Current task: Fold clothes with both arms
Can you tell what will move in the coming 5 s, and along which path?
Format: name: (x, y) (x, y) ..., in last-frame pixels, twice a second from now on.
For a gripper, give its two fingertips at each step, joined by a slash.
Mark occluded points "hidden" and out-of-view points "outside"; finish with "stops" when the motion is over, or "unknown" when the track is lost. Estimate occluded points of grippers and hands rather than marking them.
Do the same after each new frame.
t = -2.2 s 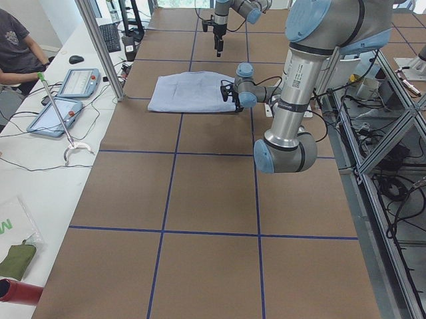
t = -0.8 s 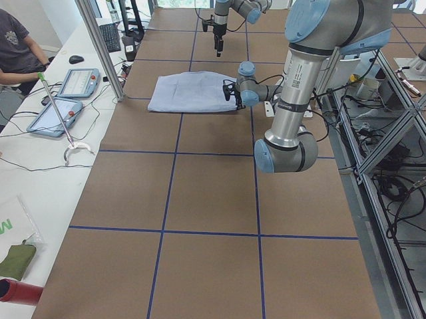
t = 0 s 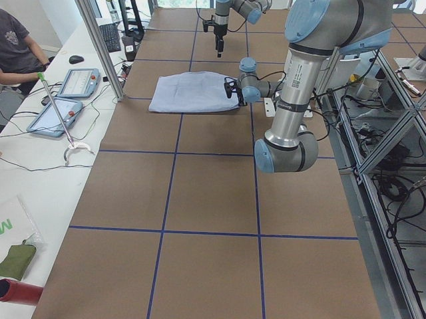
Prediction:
robot's right gripper: (219, 58)/(218, 51) (224, 64)/(225, 58) (231, 72)/(234, 65) (235, 77)/(240, 71) (238, 83)/(243, 76) (240, 86)/(244, 78) (239, 87)/(244, 79) stops

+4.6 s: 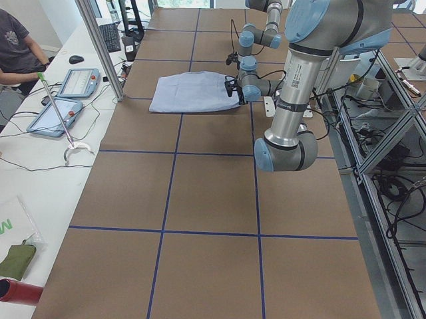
light blue shirt: (196, 92) (196, 92) (197, 92) (197, 91) (201, 91) (208, 91) (213, 92) (217, 93) (220, 94) (220, 96) (217, 97)
robot's left gripper: (241, 104)/(240, 104) (241, 104)/(240, 104) (240, 105)/(240, 104) (240, 104)/(240, 104) (242, 98)/(241, 98) (247, 91)/(247, 91) (262, 85)/(262, 85) (270, 80)/(270, 80) (256, 81)/(256, 81) (236, 85)/(236, 85) (218, 89)/(218, 89)
robot's right gripper: (239, 88)/(243, 80) (239, 87)/(242, 82) (239, 86)/(240, 84) (239, 85)/(239, 84) (240, 80)/(240, 80) (248, 72)/(248, 72) (260, 64)/(260, 63) (261, 60)/(261, 59) (243, 58)/(243, 58) (229, 61)/(229, 61) (218, 67)/(218, 67)

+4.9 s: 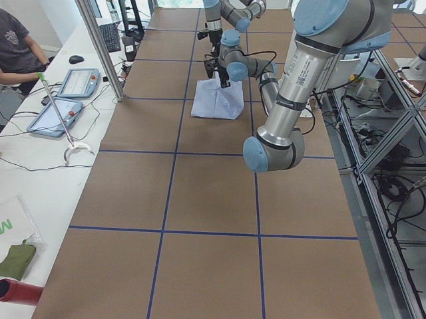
robot's left gripper: (220, 88)/(220, 88) (209, 96)/(209, 96) (205, 101)/(205, 100) (204, 100)/(204, 99) (203, 105)/(199, 93) (200, 107)/(197, 94) (202, 107)/(199, 93) (202, 107)/(199, 93) (202, 106)/(199, 93) (197, 108)/(195, 94) (183, 120)/(185, 106)
robot's right gripper: (219, 66)/(220, 66) (210, 73)/(210, 72) (205, 79)/(205, 79) (204, 81)/(204, 80) (200, 80)/(204, 76) (201, 79)/(207, 74) (208, 90)/(210, 83) (199, 98)/(200, 89) (187, 96)/(188, 87) (177, 75)/(178, 68) (181, 45)/(180, 38)

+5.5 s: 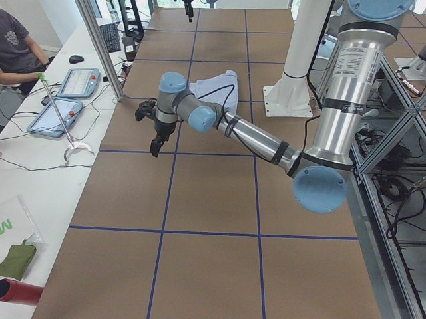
robot's left gripper: (158, 152)/(167, 137) (149, 197)/(162, 180) (154, 211)/(167, 191) (168, 232)/(179, 211) (178, 239)/(187, 216) (186, 232)/(192, 208) stops
robot's right gripper: (190, 24)/(187, 17) (202, 10)/(198, 4) (207, 7)/(204, 1) (213, 6)/(211, 1) (215, 6)/(214, 1) stops

